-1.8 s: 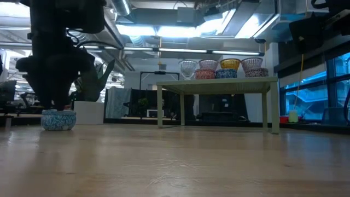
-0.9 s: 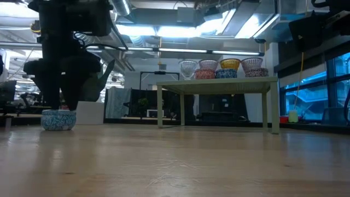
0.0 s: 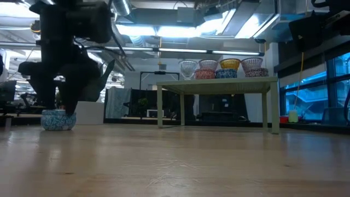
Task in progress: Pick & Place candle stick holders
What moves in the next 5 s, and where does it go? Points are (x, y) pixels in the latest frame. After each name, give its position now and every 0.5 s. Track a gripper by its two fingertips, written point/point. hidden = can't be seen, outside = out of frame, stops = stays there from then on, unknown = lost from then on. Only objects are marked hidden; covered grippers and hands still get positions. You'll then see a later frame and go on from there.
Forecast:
light blue speckled candle holder: (59, 120) (61, 120) (76, 120) (83, 120) (85, 120) (87, 120) (100, 111) (130, 87) (158, 72) (173, 72) (176, 75)
robot's left gripper: (52, 111)/(70, 115) (49, 118)/(65, 124) (57, 120)/(68, 124) (66, 119)/(76, 125) (85, 120)/(96, 123) (82, 123)/(94, 125) (83, 125)/(95, 127) (123, 100)/(136, 96) (160, 67)/(173, 60) (171, 80)/(185, 75) (174, 78)/(186, 74)

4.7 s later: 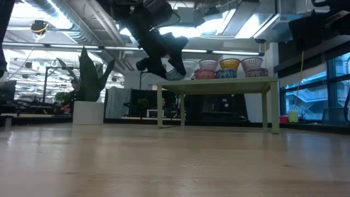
light blue speckled candle holder: (176, 75) (177, 75) (178, 76) (182, 76) stops
robot's left gripper: (171, 80)/(184, 75) (174, 78)/(187, 73) (173, 77)/(186, 74) (173, 76)/(185, 74) (171, 39)/(181, 33) (138, 11)/(143, 3) (120, 16)/(122, 9) (99, 17)/(94, 8) (93, 31)/(86, 24) (92, 44)/(89, 39) (91, 50)/(89, 43)
robot's right gripper: outside/(294, 22) outside/(294, 23) outside/(294, 23) outside/(294, 23) outside/(285, 18) outside outside (301, 2)/(278, 19) (291, 18)/(273, 33) (282, 34)/(268, 46) (277, 43)/(266, 53)

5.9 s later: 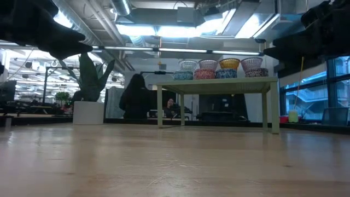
robot's left gripper: (92, 49)/(85, 39) (90, 42)/(86, 39) (89, 40)/(88, 39) (87, 41)/(87, 41) (89, 43)/(89, 43) stops
robot's right gripper: (275, 41)/(266, 50) (272, 45)/(269, 47) (271, 48)/(270, 48) (271, 54)/(271, 54) stops

